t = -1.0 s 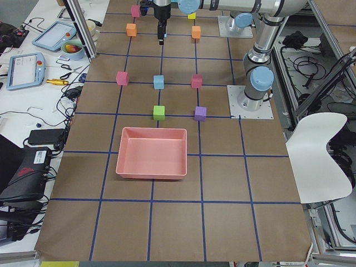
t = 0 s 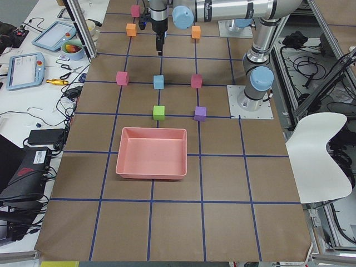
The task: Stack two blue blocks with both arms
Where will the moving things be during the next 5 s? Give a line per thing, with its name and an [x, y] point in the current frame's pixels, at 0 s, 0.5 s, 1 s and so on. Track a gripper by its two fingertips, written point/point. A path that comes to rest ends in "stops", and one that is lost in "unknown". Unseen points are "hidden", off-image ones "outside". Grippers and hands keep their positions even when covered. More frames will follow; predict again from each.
light blue block: [159, 82] [159, 82] [159, 82] [159, 82] [155, 78] [151, 73] [147, 67] [143, 59] [139, 51] [140, 47] [142, 45]
light blue block: [162, 31] [162, 31] [162, 31] [154, 33] [151, 40] [147, 48] [145, 51] stops
right gripper: [160, 56]/[160, 50] [160, 70]/[160, 64] [160, 84]/[160, 78] [161, 86]/[160, 80] [157, 81]/[156, 75] [153, 76]/[153, 71] [149, 70]/[149, 64] [146, 62]/[145, 56] [142, 54]/[142, 49] [142, 50]/[142, 45] [144, 47]/[144, 43]
left gripper: outside outside [161, 29]/[161, 25] [154, 34]/[154, 30] [150, 42]/[150, 37] [147, 49]/[147, 45] outside outside outside outside outside

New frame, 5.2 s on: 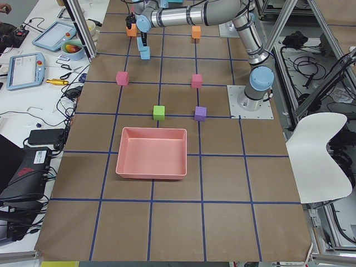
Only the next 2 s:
right gripper: [145, 46]/[145, 42] [145, 44]/[144, 39] [145, 42]/[144, 37] [145, 39]/[145, 34] [147, 33]/[146, 28]

